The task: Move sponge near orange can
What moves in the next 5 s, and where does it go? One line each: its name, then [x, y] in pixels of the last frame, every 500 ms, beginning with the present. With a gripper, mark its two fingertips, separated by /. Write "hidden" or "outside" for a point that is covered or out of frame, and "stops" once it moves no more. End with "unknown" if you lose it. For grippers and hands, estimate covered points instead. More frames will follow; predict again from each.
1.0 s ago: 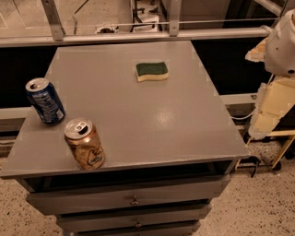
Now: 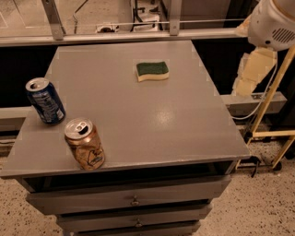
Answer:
green and yellow sponge: [152, 71] [152, 71] [152, 71] [152, 71] [152, 71] [152, 71] [153, 72] [154, 72] [153, 64] [150, 55] [133, 62]
robot gripper with cream fingers: [237, 98]/[236, 32] [209, 68]/[218, 10] [177, 48]/[196, 5] [156, 54]/[174, 20] [145, 67]/[167, 32] [144, 77]/[162, 45] [145, 79]/[160, 54] [148, 79]/[159, 61] [150, 70]/[158, 54] [148, 62]/[153, 43] [134, 71]/[137, 47]

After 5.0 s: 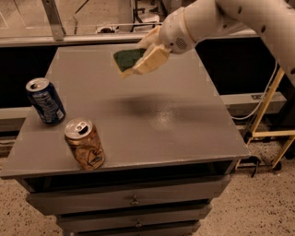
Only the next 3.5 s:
green and yellow sponge: [133, 62] [122, 82] [121, 94] [125, 100] [128, 110] [131, 120] [132, 124] [132, 124]
robot gripper with cream fingers: [134, 71]/[137, 47] [123, 91]/[125, 67] [122, 102]/[123, 78] [126, 110]/[127, 83] [131, 120]/[130, 83] [137, 132]/[132, 80] [157, 132]/[151, 74] [174, 129]/[168, 68]

